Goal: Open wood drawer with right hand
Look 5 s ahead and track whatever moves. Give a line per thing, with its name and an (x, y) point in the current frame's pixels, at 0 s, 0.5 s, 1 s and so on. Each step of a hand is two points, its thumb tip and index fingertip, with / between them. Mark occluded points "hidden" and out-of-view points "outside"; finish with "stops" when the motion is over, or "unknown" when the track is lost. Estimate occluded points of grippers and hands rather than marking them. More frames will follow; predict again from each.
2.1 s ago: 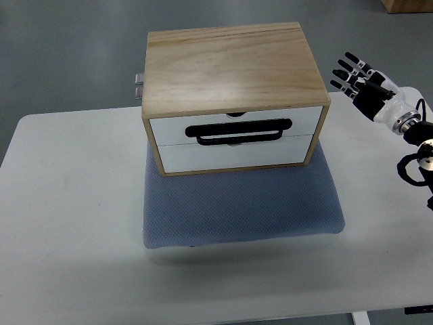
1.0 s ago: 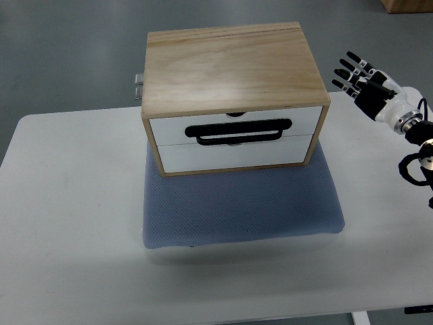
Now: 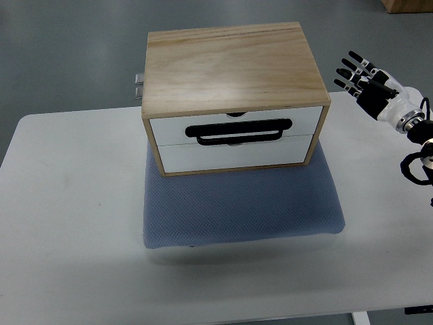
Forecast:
black and white right robot hand: (361, 83)/(350, 53) (380, 52)/(370, 18) (390, 20)/(375, 0) outside (297, 19)/(274, 0) (281, 76)/(263, 51) (265, 132)/(251, 102) (261, 156)/(250, 125) (263, 158)/(256, 129) (263, 160)/(258, 131) (265, 165)/(261, 135)

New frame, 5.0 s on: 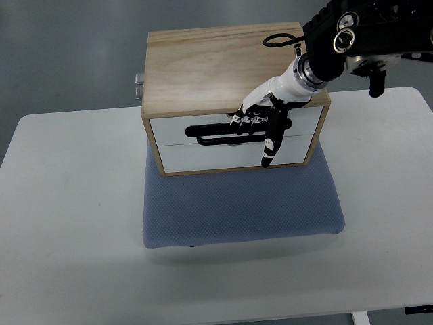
white-fronted wooden drawer with black handle: (236, 126) (237, 129) (239, 137) (239, 142) (240, 144) stops
black and white right robot hand: (265, 165)/(261, 135) (271, 171)/(265, 139) (278, 187)/(270, 156) (280, 196)/(269, 166) (283, 201)/(271, 170) (286, 200)/(272, 168) (278, 184)/(262, 149) outside outside outside outside

